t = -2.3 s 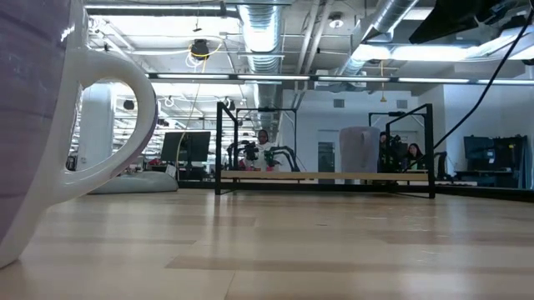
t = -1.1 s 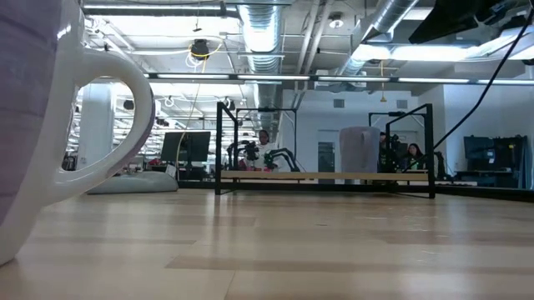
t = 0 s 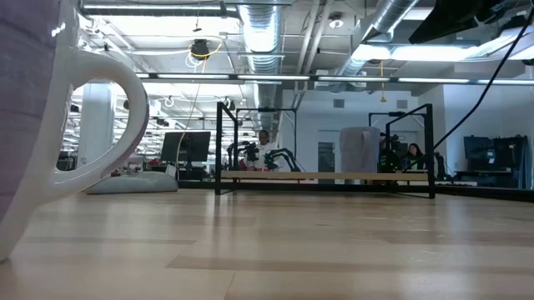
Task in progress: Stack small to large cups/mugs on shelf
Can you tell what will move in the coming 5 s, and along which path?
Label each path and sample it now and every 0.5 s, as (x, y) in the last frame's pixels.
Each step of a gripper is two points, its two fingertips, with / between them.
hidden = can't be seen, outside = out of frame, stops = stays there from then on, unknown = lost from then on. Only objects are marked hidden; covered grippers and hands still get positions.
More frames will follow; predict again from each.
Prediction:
pink and white mug: (32, 121) (32, 121) (32, 121) (21, 108) (25, 112) (47, 121) (108, 134) (189, 147) (236, 154) stops
robot's left gripper: outside (6, 76)/outside (13, 94)/outside (29, 100)/outside (31, 90)/(28, 88) (85, 99)/(84, 98) (190, 125)/(190, 125) (248, 126)/(248, 126) (256, 122)/(256, 122) (256, 129)/(256, 129) (257, 137)/(254, 137)
robot's right gripper: (410, 42)/(416, 42) (410, 42)/(416, 42) (410, 42)/(416, 42) (410, 42)/(416, 42) (410, 42)/(416, 42) (410, 43)/(416, 42) (409, 42)/(416, 42) (409, 42)/(416, 42) (409, 42)/(416, 43) (403, 54)/(411, 54) (401, 55)/(409, 56)

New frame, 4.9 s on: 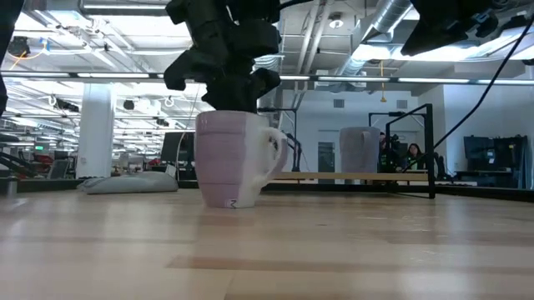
robot's left gripper: (256, 137)/(253, 137) (258, 138)/(255, 138) (259, 137)/(254, 138) (259, 138)/(250, 139) (253, 140)/(243, 141) (248, 108)/(239, 107) (232, 17)/(224, 11) (176, 7)/outside (165, 43)/(158, 36) (162, 63)/(153, 58) (157, 77)/(148, 74)
robot's right gripper: (401, 55)/(409, 56) (401, 55)/(409, 56) (400, 55)/(408, 56) (401, 57)/(409, 58) (402, 59)/(410, 60) (402, 59)/(410, 60) (400, 57)/(408, 59) (380, 43)/(387, 46) (348, 73)/(354, 74) (298, 97)/(306, 99) (274, 89)/(284, 95)

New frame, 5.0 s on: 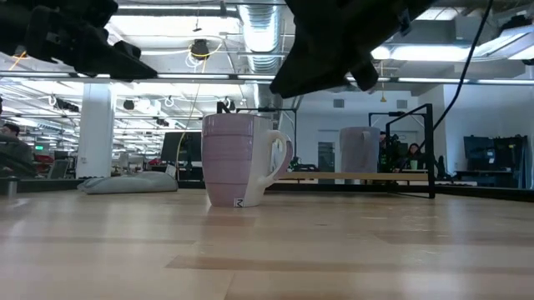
pink and white mug: (240, 159) (240, 159) (240, 159) (227, 159) stops
robot's left gripper: (157, 77)/(148, 74) (154, 85)/(144, 82) (154, 84)/(144, 82) (154, 84)/(144, 82) (154, 84)/(144, 82) (154, 84)/(144, 82) (153, 85)/(144, 84) stops
robot's right gripper: (274, 89)/(284, 95) (284, 106)/(294, 113) (285, 112)/(296, 119) (275, 160)/(287, 163) (272, 159)/(285, 164) (268, 163)/(286, 172) (261, 159)/(285, 172) (248, 152)/(270, 163) (240, 145)/(262, 156) (247, 149)/(256, 153) (249, 149)/(255, 152)

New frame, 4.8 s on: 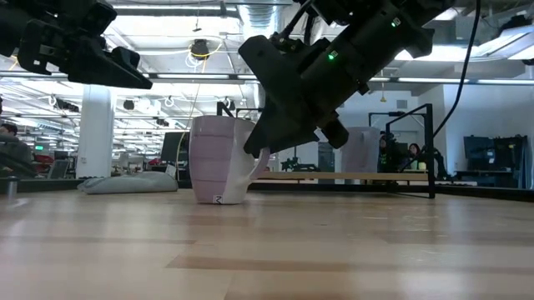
pink and white mug: (225, 159) (233, 149) (255, 135) (287, 101) (312, 84) (311, 95) (299, 107) (295, 108) (304, 116) (312, 121) (311, 127)
robot's left gripper: (152, 88)/(142, 87) (152, 89)/(142, 87) (149, 94)/(139, 92) (144, 103)/(133, 101) (143, 105)/(132, 103) (142, 106)/(131, 104) stops
robot's right gripper: (248, 149)/(254, 152) (248, 139)/(254, 141) (271, 118)/(278, 119) (296, 86)/(302, 87) (328, 63)/(333, 64) (311, 88)/(317, 88) (311, 101)/(316, 101) (293, 96)/(297, 97) (306, 113)/(310, 114) (315, 112)/(320, 114) (322, 117)/(328, 118)

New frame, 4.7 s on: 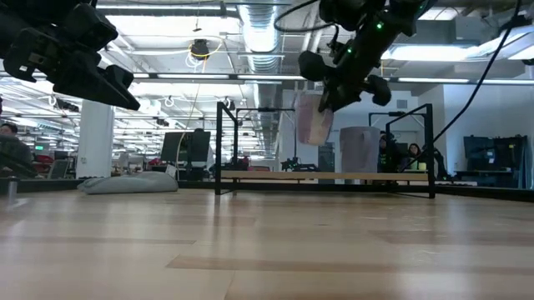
pink and white mug: (314, 119) (310, 133) (311, 145) stops
robot's right gripper: (319, 111)/(324, 113) (320, 124)/(325, 126) (312, 137)/(318, 139) (313, 137)/(318, 138) (313, 137)/(319, 139) (315, 138)/(321, 140) (315, 139)/(321, 140) (314, 139)/(321, 140) (314, 139)/(321, 140) (312, 138)/(323, 140) (310, 138)/(322, 142)

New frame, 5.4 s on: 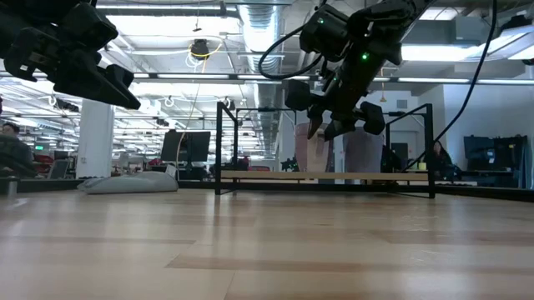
robot's left gripper: (140, 109)/(129, 106) (140, 109)/(129, 106) (140, 109)/(129, 106) (140, 109)/(129, 106) (140, 109)/(129, 106) (140, 109)/(129, 106) (143, 110)/(133, 108) (146, 111)/(138, 110) (146, 111)/(139, 111) stops
robot's right gripper: (307, 138)/(320, 142) (308, 140)/(322, 144) (309, 143)/(323, 147) (310, 146)/(325, 150) (325, 163)/(340, 166) (335, 92)/(342, 101) (388, 35)/(388, 49) (392, 48)/(391, 61) (383, 104)/(384, 107) (513, 101)/(506, 107) outside

